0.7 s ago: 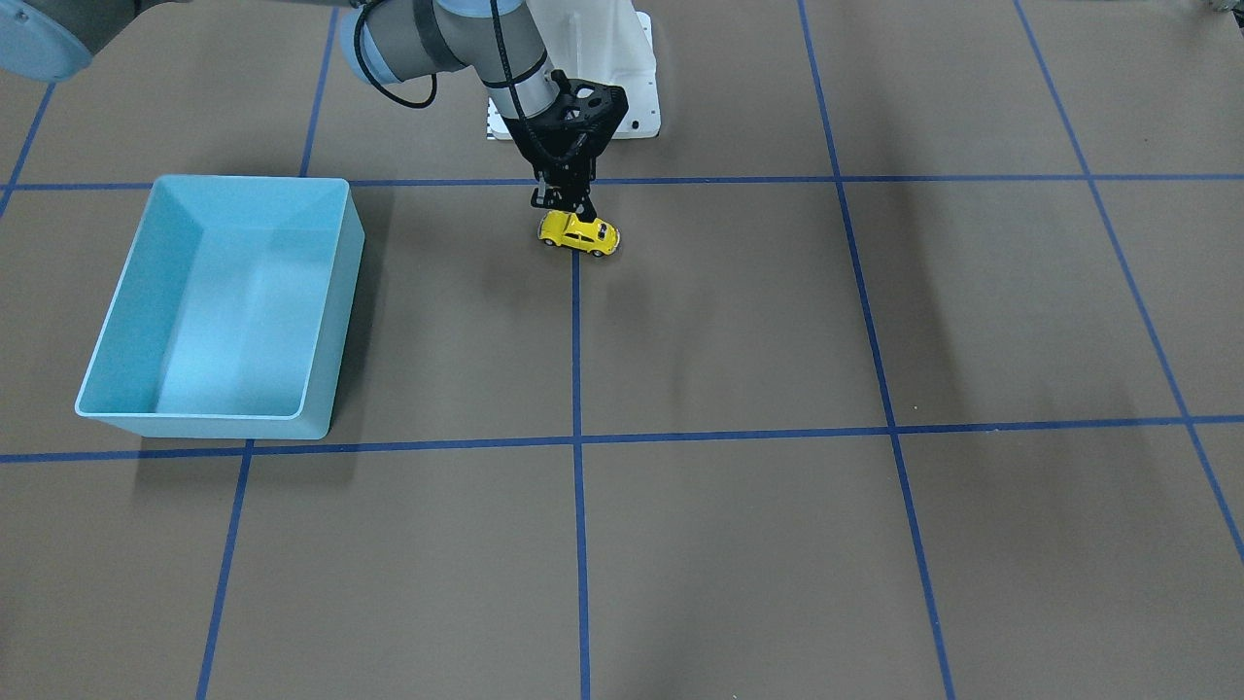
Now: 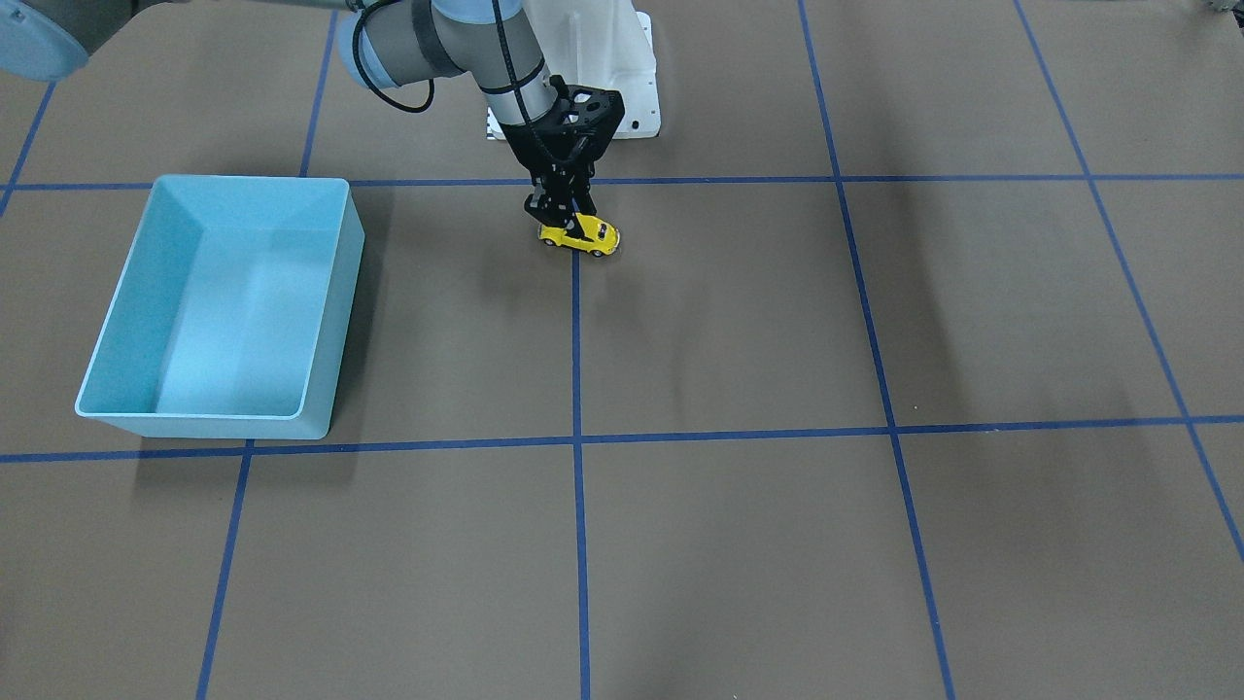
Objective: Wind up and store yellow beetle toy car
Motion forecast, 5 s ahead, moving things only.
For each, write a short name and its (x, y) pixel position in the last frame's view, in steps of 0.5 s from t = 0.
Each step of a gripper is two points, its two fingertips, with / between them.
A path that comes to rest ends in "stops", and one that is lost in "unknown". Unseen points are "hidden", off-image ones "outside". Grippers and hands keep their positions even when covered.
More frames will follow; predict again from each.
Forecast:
yellow beetle toy car: (579, 233) (579, 233) (579, 233) (580, 232) (582, 228) (582, 212) (517, 199) (348, 210) (263, 249) (214, 300) (259, 305)
robot's right gripper: (589, 222)/(579, 239) (593, 212)/(572, 257) (602, 217)/(583, 261) (601, 211)/(583, 254) (596, 222)/(584, 249) (606, 202)/(596, 225) (564, 182)/(553, 210) (371, 191)/(360, 223) (250, 238)/(239, 271) (227, 286)/(216, 318) (268, 294)/(257, 324)

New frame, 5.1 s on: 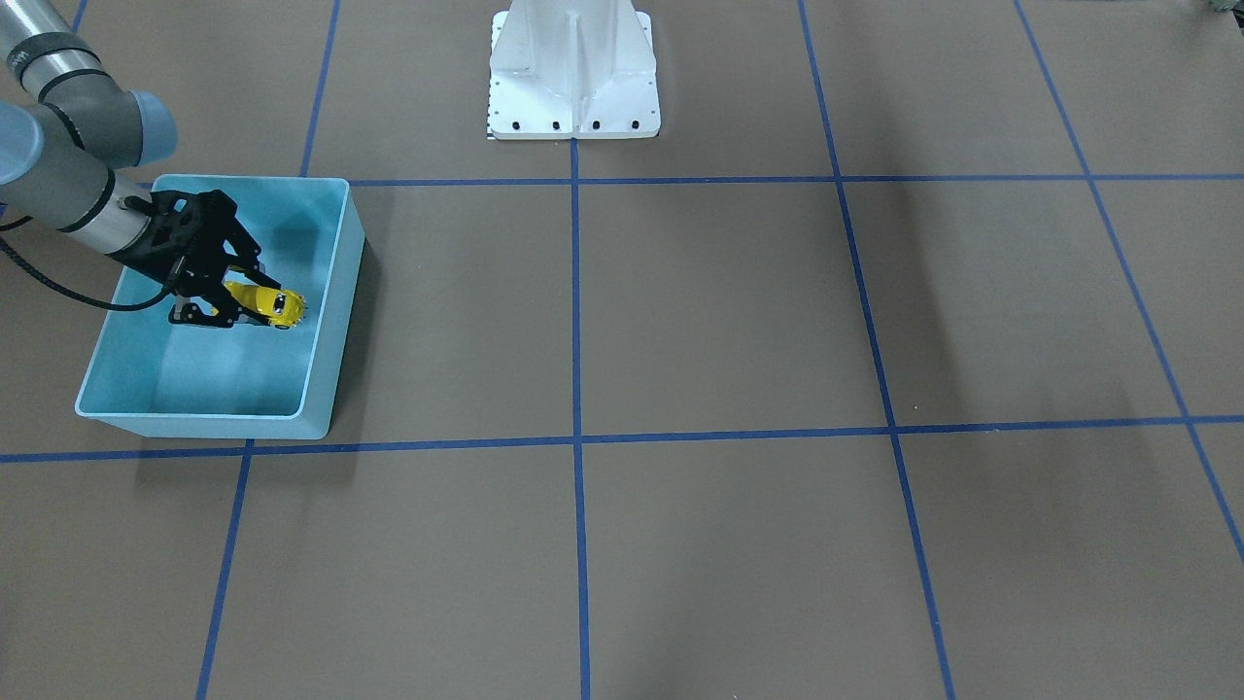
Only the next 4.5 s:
robot's right gripper: (275, 292)/(264, 322) (299, 267)/(281, 314) (244, 214)/(212, 276) (88, 216)/(9, 276) outside outside outside outside stops

